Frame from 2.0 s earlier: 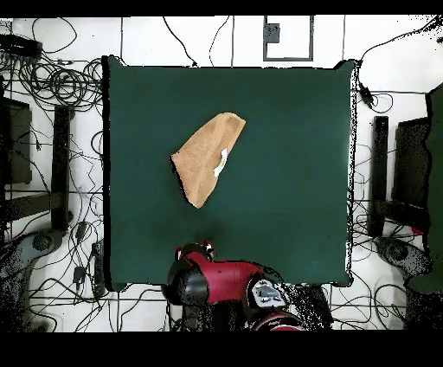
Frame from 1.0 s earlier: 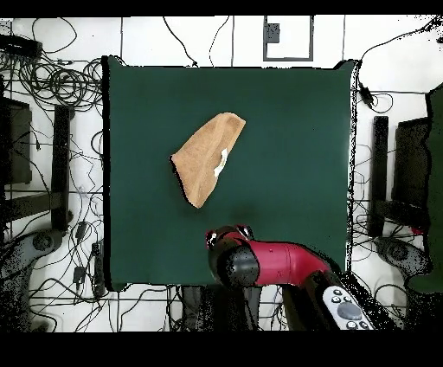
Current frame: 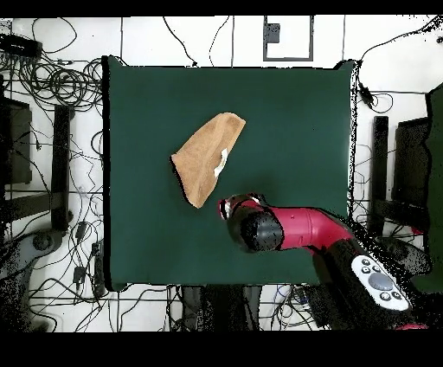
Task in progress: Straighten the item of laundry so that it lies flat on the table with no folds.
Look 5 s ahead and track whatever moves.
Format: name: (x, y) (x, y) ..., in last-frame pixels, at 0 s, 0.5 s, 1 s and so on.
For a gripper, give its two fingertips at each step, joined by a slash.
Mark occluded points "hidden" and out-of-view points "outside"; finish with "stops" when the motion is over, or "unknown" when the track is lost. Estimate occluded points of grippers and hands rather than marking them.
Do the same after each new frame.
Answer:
red robot arm gripper: (230, 206)/(248, 200) (236, 192)/(253, 185) (235, 182)/(253, 175) (236, 182)/(253, 176) (236, 183)/(253, 178) (235, 183)/(252, 177) (233, 181)/(250, 175) (232, 179)/(249, 173) (232, 176)/(249, 170) stops

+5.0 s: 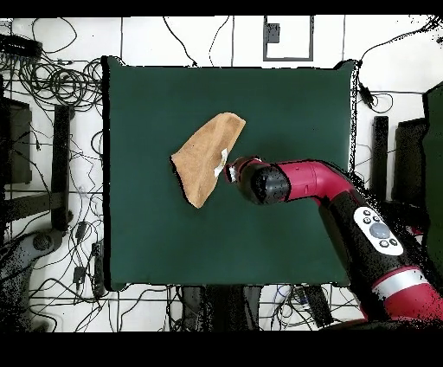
red robot arm gripper: (232, 174)/(249, 168) (230, 174)/(248, 168) (230, 174)/(248, 168) (229, 172)/(246, 167) (221, 169)/(237, 164) (219, 167)/(236, 162) (224, 163)/(240, 156) (232, 159)/(248, 152) (237, 154)/(253, 147) stops

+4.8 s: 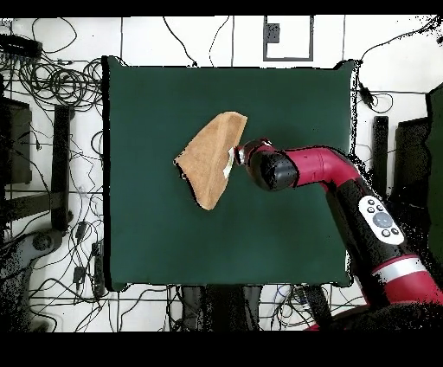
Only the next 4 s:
red robot arm gripper: (239, 154)/(256, 147) (236, 151)/(253, 144) (237, 145)/(253, 138) (239, 139)/(255, 131) (235, 134)/(252, 127) (231, 132)/(248, 125) (231, 132)/(248, 125) (230, 129)/(247, 123) (232, 126)/(238, 123)

